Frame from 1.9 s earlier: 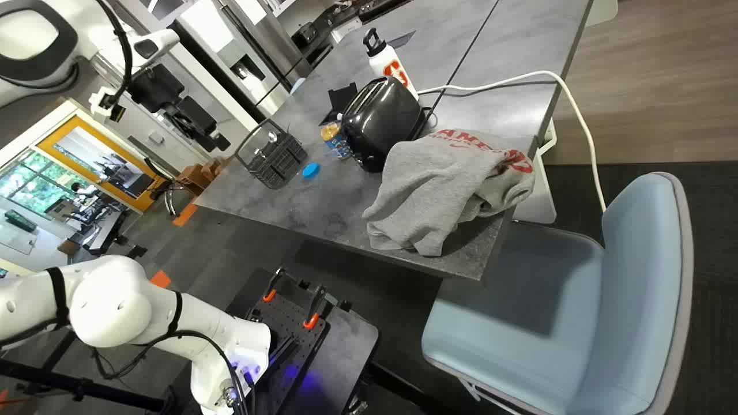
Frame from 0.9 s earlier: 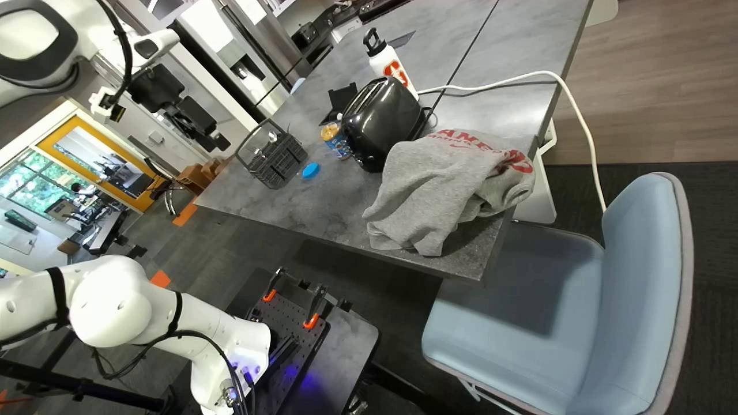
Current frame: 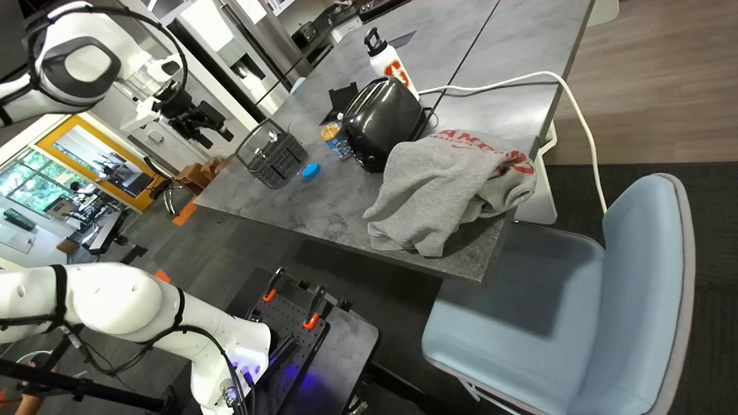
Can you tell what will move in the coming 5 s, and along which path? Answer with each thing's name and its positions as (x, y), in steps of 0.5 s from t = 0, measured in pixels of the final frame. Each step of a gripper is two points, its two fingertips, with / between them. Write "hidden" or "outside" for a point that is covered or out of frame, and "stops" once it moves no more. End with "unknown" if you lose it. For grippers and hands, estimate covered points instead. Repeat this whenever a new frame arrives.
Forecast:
gripper: (232, 138)/(212, 145) (247, 146)/(224, 153) (247, 144)/(225, 151) (258, 137)/(237, 139) (282, 132)/(262, 135) (281, 129)/(261, 131) (291, 124)/(272, 125) (300, 125)/(281, 124) (301, 125)/(283, 124) (296, 125)/(289, 124) (284, 121)/(283, 121)

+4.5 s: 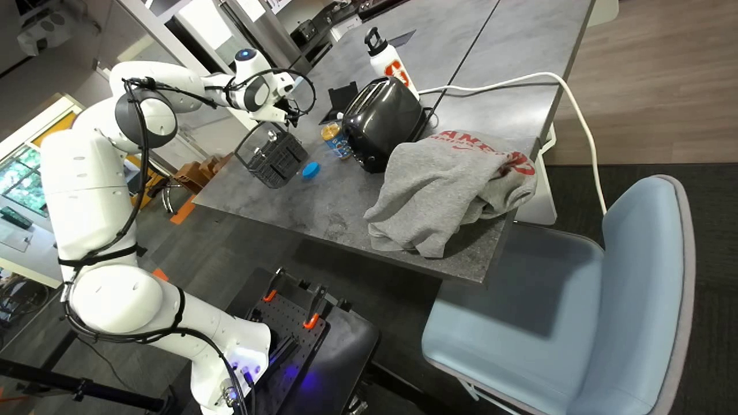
silver fork: (287, 141) (285, 129) (282, 118) (279, 106) (276, 101) (283, 115) (293, 134) (300, 150) (306, 163) (311, 176) (313, 181)
gripper: (297, 125)/(289, 124) (285, 122)/(283, 121) (277, 110)/(275, 110) (262, 92)/(260, 92) (255, 81)/(253, 82) (270, 97)/(268, 97) (279, 117)/(277, 117) (289, 138)/(288, 138) (293, 159)/(292, 159) (294, 165)/(293, 166) (294, 167)/(294, 167)

